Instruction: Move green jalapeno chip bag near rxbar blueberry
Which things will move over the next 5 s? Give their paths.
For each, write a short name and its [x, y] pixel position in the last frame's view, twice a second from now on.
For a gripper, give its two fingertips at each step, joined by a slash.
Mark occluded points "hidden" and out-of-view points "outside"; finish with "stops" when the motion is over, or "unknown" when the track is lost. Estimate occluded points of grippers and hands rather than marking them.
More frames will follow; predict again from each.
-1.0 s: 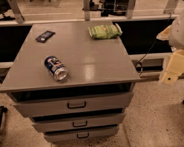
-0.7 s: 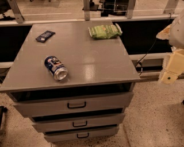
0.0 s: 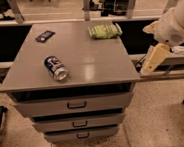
green jalapeno chip bag: [105, 32] [105, 32] [105, 32] [105, 32] [105, 32] [105, 32] [105, 32] [104, 32] [102, 32] [100, 31] [98, 29]
robot gripper: [144, 73]/[144, 30] [129, 57]/[133, 20] [122, 48]/[129, 12] [115, 47]/[126, 14] [103, 42]/[121, 17] [97, 38]/[114, 17] [94, 37]/[110, 18] [96, 37]/[110, 21] [99, 36]/[108, 25] [101, 35]/[105, 30] [100, 30]/[103, 26]

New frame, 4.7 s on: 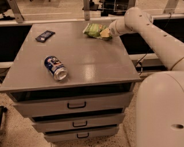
green jalapeno chip bag: [99, 32] [97, 27] [96, 21] [95, 17] [87, 19] [79, 21] [73, 25] [68, 29] [66, 32] [65, 33] [64, 33]
robot gripper: [101, 34]/[104, 30] [99, 28]/[102, 24] [99, 21]/[101, 18] [97, 17]/[99, 13] [90, 18]/[92, 15] [82, 20]/[84, 17] [75, 24]/[77, 21] [70, 28]/[73, 25] [69, 31]/[71, 27] [67, 32]/[70, 29] [66, 34]/[69, 29]

